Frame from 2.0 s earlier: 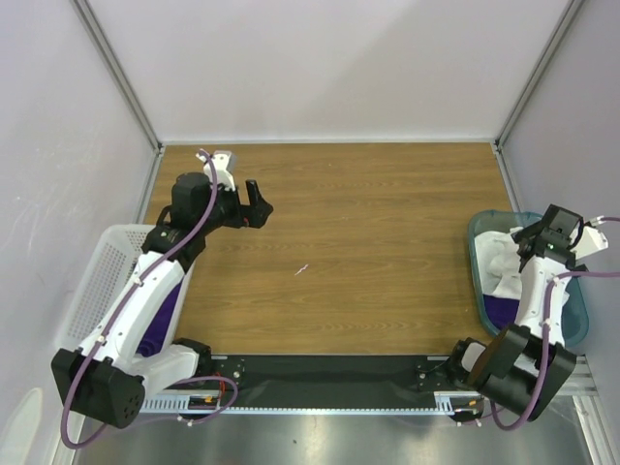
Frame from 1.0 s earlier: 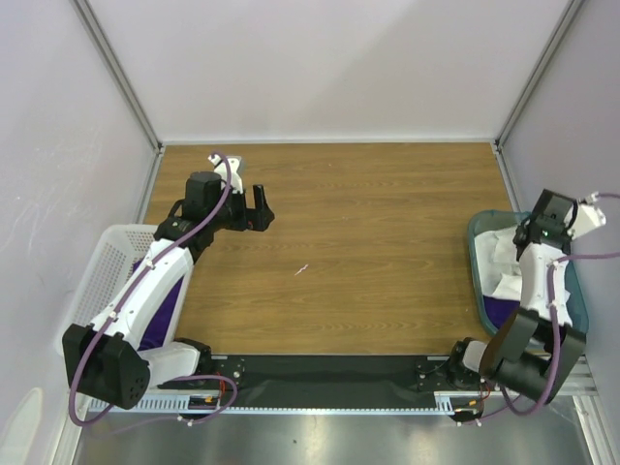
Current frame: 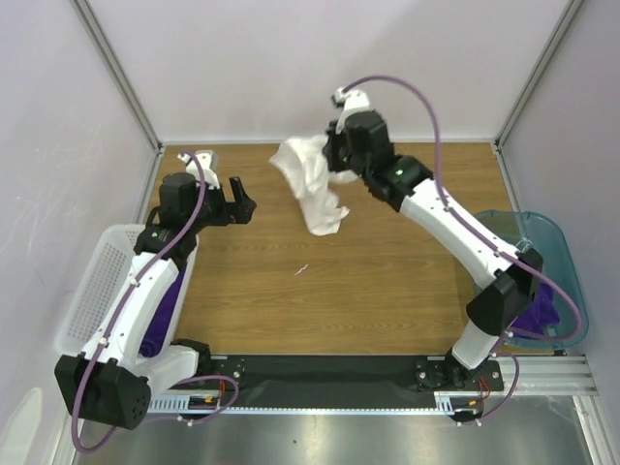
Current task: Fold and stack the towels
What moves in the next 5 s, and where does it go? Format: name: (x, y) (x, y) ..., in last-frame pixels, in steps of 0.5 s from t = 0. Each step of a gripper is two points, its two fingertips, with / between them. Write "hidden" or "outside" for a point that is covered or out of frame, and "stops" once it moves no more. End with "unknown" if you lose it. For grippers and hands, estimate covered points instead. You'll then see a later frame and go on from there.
white towel: (314, 181) (308, 221) (311, 228) (312, 227) (318, 215) (333, 192) (350, 201) (335, 245) (310, 245) stops
robot's left gripper: (223, 204)/(255, 204) (221, 212)/(252, 206) (251, 233)/(272, 225) (267, 224)/(281, 222) (278, 215)/(278, 215) (256, 151)/(256, 151) (245, 161)/(245, 161) (233, 190)/(233, 190) (203, 183)/(203, 183) stops
robot's right gripper: (327, 150)/(327, 150) (334, 239)/(334, 239) (344, 227)/(344, 227) (345, 226)/(345, 226) (352, 220)/(352, 220) (379, 156)/(379, 156) (372, 176)/(372, 176) (331, 225)/(352, 221) (398, 245)/(429, 255) (399, 261)/(423, 271) (398, 266)/(404, 269)

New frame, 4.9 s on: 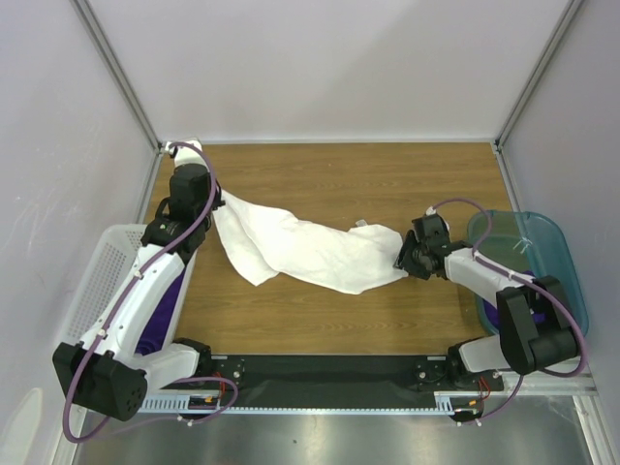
white towel: (307, 245) (301, 231) (309, 240) (318, 250) (321, 248) (319, 233) (317, 221) stops
robot's left gripper: (207, 187)/(207, 187) (193, 163)/(193, 163) (157, 140)/(157, 140) (159, 165)/(159, 165) (214, 186)/(214, 186) (223, 173)/(223, 173) (229, 158)/(229, 158) (221, 165)/(221, 165) stops
robot's right gripper: (396, 265)/(408, 271) (423, 199)/(423, 199) (499, 137)/(499, 137) (486, 192)/(486, 192) (454, 215)/(454, 215) (443, 189)/(443, 189) (425, 183)/(448, 196) (413, 213)/(431, 221) (423, 223)/(437, 229) (429, 233)/(440, 238) (440, 251)/(440, 251)

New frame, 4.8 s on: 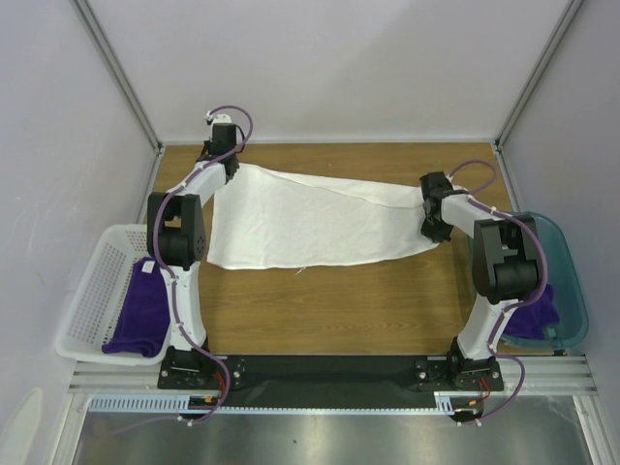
white towel: (315, 221) (314, 226) (314, 227) (314, 227) (314, 227) (317, 226) (325, 214) (326, 206) stops
robot's left gripper: (220, 164)/(220, 164) (219, 164)/(219, 164) (222, 171)/(222, 171) (222, 172)/(222, 172) (222, 172)/(222, 172) (221, 171)/(221, 171) (220, 167)/(220, 167) (222, 155)/(223, 155) (210, 150)/(235, 149) (228, 193)/(255, 186) (238, 234)/(261, 227)
robot's right gripper: (437, 241)/(437, 241) (441, 263)/(442, 263) (421, 184)/(442, 193) (414, 198)/(432, 207) (414, 208)/(426, 214) (421, 200)/(421, 200) (429, 163)/(429, 163) (426, 159)/(428, 161) (410, 141)/(428, 155) (396, 187)/(418, 200) (405, 217)/(427, 231)

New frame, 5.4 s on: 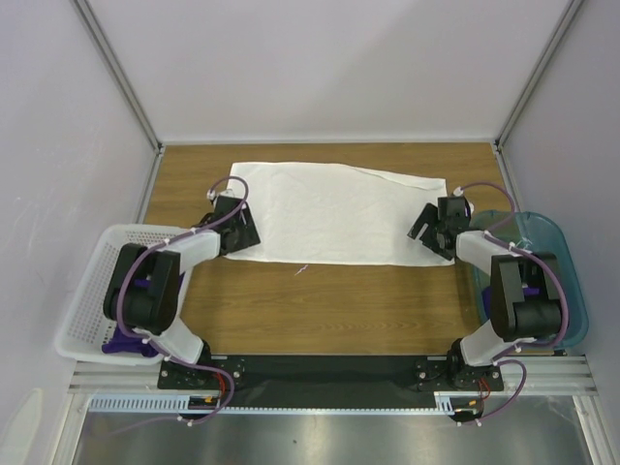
white towel: (335, 215) (334, 230) (337, 238) stops
robot's left gripper: (233, 247)/(254, 240) (225, 272)/(244, 263) (211, 284)/(230, 273) (240, 237)/(266, 229) (259, 236)/(289, 232) (256, 242)/(286, 239) (258, 247)/(287, 245) (254, 251)/(283, 249) (253, 249)/(282, 247) (251, 235)/(282, 232) (244, 248)/(275, 243)
robot's right gripper: (412, 235)/(436, 249) (417, 244)/(440, 259) (421, 259)/(446, 275) (423, 194)/(444, 214) (419, 177)/(429, 204) (419, 184)/(426, 212) (420, 183)/(426, 211) (426, 170)/(430, 198) (430, 137)/(434, 164) (433, 128)/(449, 152) (424, 167)/(438, 190)

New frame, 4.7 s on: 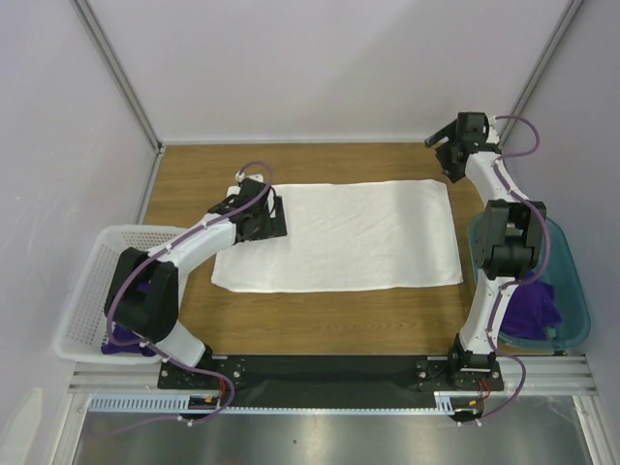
robot's left gripper: (250, 236)/(281, 232) (241, 249)/(273, 243) (239, 251)/(270, 245) (234, 249)/(265, 241) (224, 276)/(253, 264) (223, 287)/(245, 274) (216, 291)/(239, 276) (218, 288)/(231, 280) (225, 283)/(225, 283) (224, 285)/(224, 285) (231, 298)/(231, 298)
robot's right gripper: (429, 147)/(445, 171) (425, 171)/(439, 195) (431, 158)/(442, 183) (434, 131)/(443, 156) (406, 124)/(426, 141) (394, 170)/(419, 183) (388, 193)/(414, 205) (359, 191)/(385, 201) (306, 188)/(331, 193) (345, 223)/(371, 230) (351, 232)/(377, 237)

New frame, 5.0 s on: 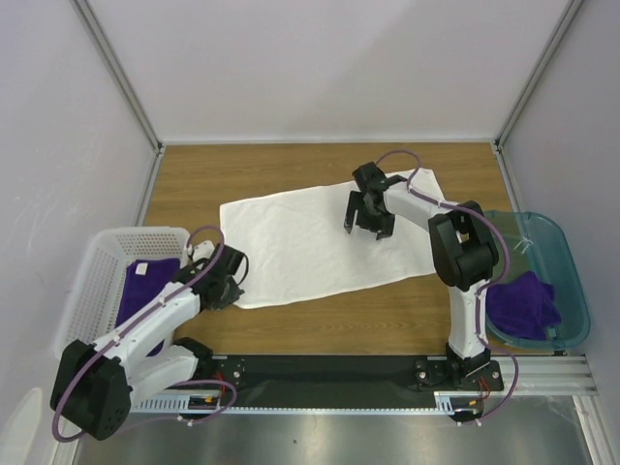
white towel: (340, 239) (341, 246) (343, 250) (345, 253) (346, 255) (346, 256) (347, 257) (347, 257) (345, 257) (332, 255) (330, 240)
robot's left gripper: (231, 298)/(231, 298) (247, 317)/(247, 317) (267, 322)/(267, 322) (279, 332)/(279, 332) (285, 346)/(285, 346) (283, 348)/(283, 348) (279, 349)/(279, 349) (280, 349)/(280, 349) (278, 349)/(278, 349) (242, 320)/(242, 320) (211, 271)/(211, 271)
robot's right gripper: (351, 232)/(377, 237) (287, 210)/(313, 210) (243, 236)/(265, 234) (220, 259)/(241, 252) (216, 266)/(239, 255) (221, 264)/(239, 253) (214, 256)/(232, 247) (218, 259)/(233, 250) (225, 254)/(225, 254) (215, 215)/(215, 215) (251, 165)/(252, 165)

